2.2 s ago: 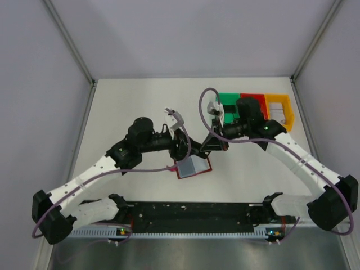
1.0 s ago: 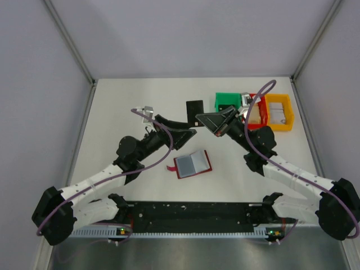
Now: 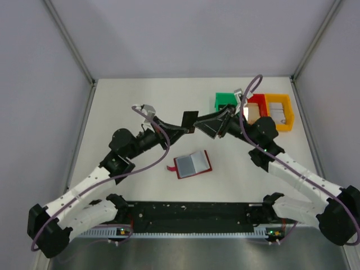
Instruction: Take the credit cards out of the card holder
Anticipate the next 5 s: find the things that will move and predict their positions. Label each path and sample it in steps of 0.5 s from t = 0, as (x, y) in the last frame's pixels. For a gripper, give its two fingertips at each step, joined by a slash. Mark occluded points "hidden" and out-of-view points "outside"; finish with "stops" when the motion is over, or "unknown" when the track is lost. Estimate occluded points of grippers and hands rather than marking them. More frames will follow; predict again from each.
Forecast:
black credit card: (189, 121) (193, 141) (194, 153) (201, 144) (208, 135) (221, 116) (229, 103) (229, 106) stops
robot's left gripper: (187, 129)/(187, 129) (186, 151)/(186, 151) (186, 157)/(186, 157) (186, 159)/(186, 159) (174, 149)/(179, 165) (159, 151)/(170, 164) (159, 150)/(171, 162) (159, 151)/(171, 163) (158, 153)/(170, 164) (158, 152)/(174, 156) (147, 157)/(163, 152)
robot's right gripper: (195, 123)/(197, 118) (205, 142)/(206, 128) (200, 155)/(199, 143) (196, 151)/(196, 150) (210, 133)/(210, 133) (233, 104)/(233, 104) (230, 99)/(230, 99) (227, 103)/(227, 103) (228, 99)/(233, 97) (218, 90)/(232, 84) (191, 153)/(203, 142)

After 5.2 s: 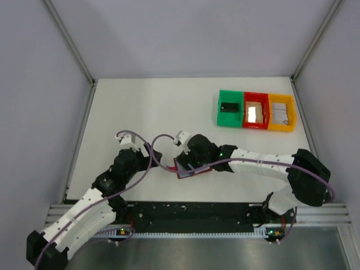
robot's left gripper: (145, 158)/(161, 154) (141, 158)/(157, 156) (149, 159)/(164, 158) (170, 157)/(176, 157) (183, 159)/(184, 159) (191, 163)/(192, 163) (201, 160)/(202, 160) (203, 162)/(205, 162) (198, 152)/(201, 152) (182, 171)/(184, 171) (181, 170)/(183, 170)
robot's right gripper: (184, 168)/(193, 156) (182, 172)/(190, 163) (187, 167)/(187, 167) (196, 164)/(196, 164) (193, 164)/(193, 164) (192, 164)/(195, 163) (196, 158)/(200, 156) (203, 168)/(204, 167) (205, 164)/(206, 164) (196, 157)/(197, 157) (192, 161)/(193, 161)

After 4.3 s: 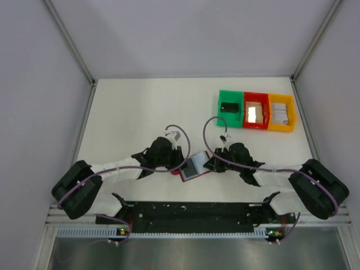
robot's left gripper: (186, 166)/(189, 166) (182, 170)/(184, 170) (181, 170)/(183, 170) (182, 170)/(183, 170) (182, 170)/(183, 170) (183, 169)/(183, 169) (181, 162)/(185, 162) (183, 166)/(184, 166) stops
robot's right gripper: (204, 165)/(205, 165) (191, 159)/(192, 159) (192, 164)/(194, 164) (193, 165)/(195, 165) (194, 165)/(194, 165) (198, 164)/(198, 164) (197, 166)/(197, 166) (196, 165)/(196, 165) (194, 164)/(195, 164) (195, 164)/(195, 164) (198, 165)/(198, 165)

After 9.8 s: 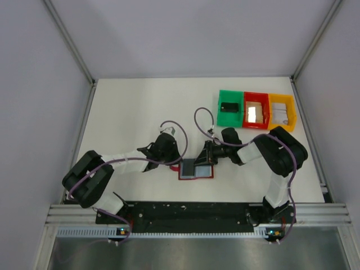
robot's left gripper: (183, 161)/(183, 161) (181, 163)/(181, 163) (181, 165)/(181, 165) (181, 164)/(182, 164) (181, 170)/(181, 170) (182, 171)/(182, 171) stops

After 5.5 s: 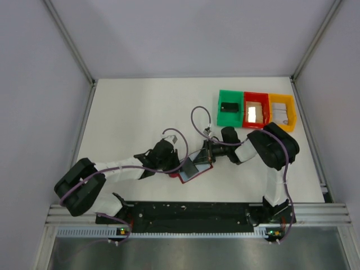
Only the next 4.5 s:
robot's left gripper: (184, 171)/(184, 171) (174, 170)/(180, 169) (174, 168)/(179, 167) (173, 165)/(179, 163) (175, 163)/(178, 162) (177, 169)/(180, 168) (176, 170)/(180, 169) (175, 173)/(180, 173) (179, 172)/(180, 172) (180, 172)/(180, 172)

